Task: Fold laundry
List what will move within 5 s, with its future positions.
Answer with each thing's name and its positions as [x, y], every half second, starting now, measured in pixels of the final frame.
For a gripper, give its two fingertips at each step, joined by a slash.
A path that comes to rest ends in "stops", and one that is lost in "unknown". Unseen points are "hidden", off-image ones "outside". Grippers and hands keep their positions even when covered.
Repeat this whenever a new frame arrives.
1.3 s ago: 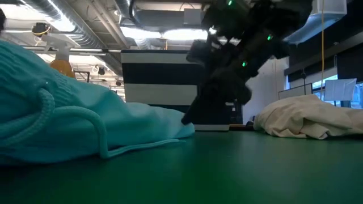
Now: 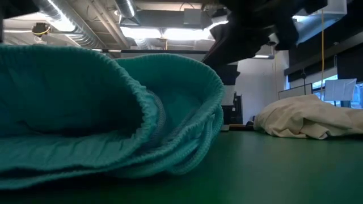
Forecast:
turquoise drawstring shorts: [102, 116] [102, 116] [102, 116] [101, 116] [97, 113] [94, 111] [90, 107] [87, 103] [86, 95] [91, 87] [91, 93]
robot's left gripper: outside outside outside [29, 33]/[28, 32] [52, 37]/[52, 37] [66, 40]/[66, 40] [75, 41]/[75, 41] [76, 41]/[76, 41] outside outside [81, 35]/[59, 5]
robot's right gripper: [200, 68]/[200, 68] [207, 76]/[207, 76] [212, 60]/[208, 61] [223, 74]/[186, 60] [200, 123]/[163, 83] [180, 129]/[147, 82] [161, 147]/[133, 91] [130, 115]/[123, 92] [137, 95]/[137, 94] [141, 78]/[142, 78] [140, 81]/[140, 81]

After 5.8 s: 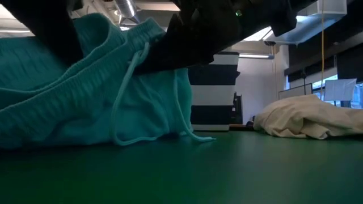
turquoise drawstring shorts: [91, 88] [94, 82] [94, 89] [95, 84] [96, 80] [96, 79] [96, 78] [98, 83] [98, 85] [99, 86] [104, 91]
robot's left gripper: [93, 80]/[87, 70] [124, 72]/[127, 66] [127, 72]/[130, 66] [128, 75]/[131, 70] [148, 49]/[153, 40] [123, 55]/[119, 45] [102, 53]/[84, 34] [57, 58]/[26, 34] [29, 46]/outside [43, 56]/outside [64, 87]/[40, 69]
robot's right gripper: [132, 68]/[132, 69] [127, 57]/[127, 59] [132, 71]/[137, 72] [120, 44]/[128, 54] [119, 43]/[126, 49] [119, 43]/[120, 44] [122, 46]/[124, 48] [124, 55]/[125, 55] stops

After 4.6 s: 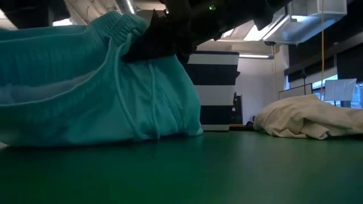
turquoise drawstring shorts: [99, 87] [105, 92] [111, 96] [105, 95] [105, 96] [105, 96] [105, 97] [122, 71] [173, 51] [179, 46] [185, 41]
robot's left gripper: [49, 51]/[8, 9] [68, 91]/[48, 74] [76, 101]/[64, 90] [34, 60]/outside [20, 79]/outside [50, 101]/outside [61, 110]/[20, 145] [45, 74]/[43, 75] outside outside outside
robot's right gripper: [125, 58]/[126, 59] [125, 57]/[125, 58] [124, 57]/[125, 58] [128, 66]/[129, 67] [128, 67]/[129, 67] [129, 68]/[129, 68] [135, 71]/[135, 71] [186, 42]/[185, 43] outside outside outside

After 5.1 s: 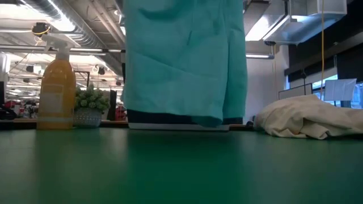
turquoise drawstring shorts: [186, 40] [183, 49] [183, 53] [179, 57] [184, 73] [185, 87] [188, 93] [190, 99] [196, 109] [191, 112] [190, 113]
robot's left gripper: outside outside outside outside outside outside outside [137, 65]/[137, 65] [147, 95]/[148, 94] [142, 104]/[142, 104] [141, 106]/[142, 106]
robot's right gripper: outside outside outside outside [279, 5]/[277, 6] [315, 50]/[313, 51] [268, 27]/[266, 28] [229, 78]/[229, 78] [225, 102]/[226, 103] [225, 97]/[228, 100] [234, 66]/[234, 67]

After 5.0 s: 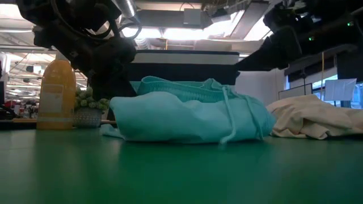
turquoise drawstring shorts: [190, 113] [191, 112] [191, 112] [190, 114] [191, 115] [188, 115] [186, 113] [192, 105] [193, 110] stops
robot's left gripper: [141, 106]/[142, 106] [154, 96]/[154, 96] [150, 101]/[152, 98] [140, 91]/[144, 89] [145, 61]/[146, 55] [139, 71]/[138, 65] [132, 112]/[131, 110] [152, 60]/[150, 55] [169, 70]/[169, 68] [184, 67]/[181, 65] [182, 85]/[177, 83]
robot's right gripper: [234, 66]/[234, 67] [229, 82]/[226, 82] [208, 110]/[208, 108] [222, 128]/[221, 128] [222, 127]/[222, 127] [191, 88]/[191, 88] [220, 100]/[220, 100] [203, 60]/[202, 60] [215, 73]/[214, 73] [212, 70]/[212, 70] [212, 71]/[211, 71]

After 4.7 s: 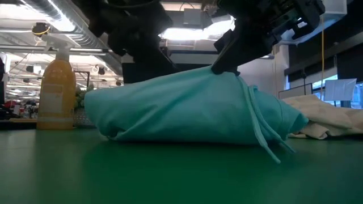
turquoise drawstring shorts: [192, 109] [193, 109] [194, 109] [196, 112] [197, 115] [198, 115] [200, 116] [201, 118] [200, 118] [199, 118] [196, 122]
robot's left gripper: [182, 75]/[177, 72] [181, 95]/[176, 94] [183, 93]/[183, 93] [183, 83]/[183, 83] [177, 54]/[177, 54] [158, 22]/[157, 21] [151, 14]/[149, 12] [151, 15]/[150, 13] [155, 80]/[154, 80] [146, 108]/[145, 108] [113, 101]/[112, 102]
robot's right gripper: [212, 70]/[212, 71] [211, 72]/[210, 72] [218, 67]/[218, 68] [230, 52]/[225, 55] [222, 74]/[214, 75] [211, 90]/[210, 90] [210, 98]/[210, 98] [217, 88]/[216, 86] [232, 97]/[232, 96] [248, 128]/[248, 128] [270, 94]/[270, 94]

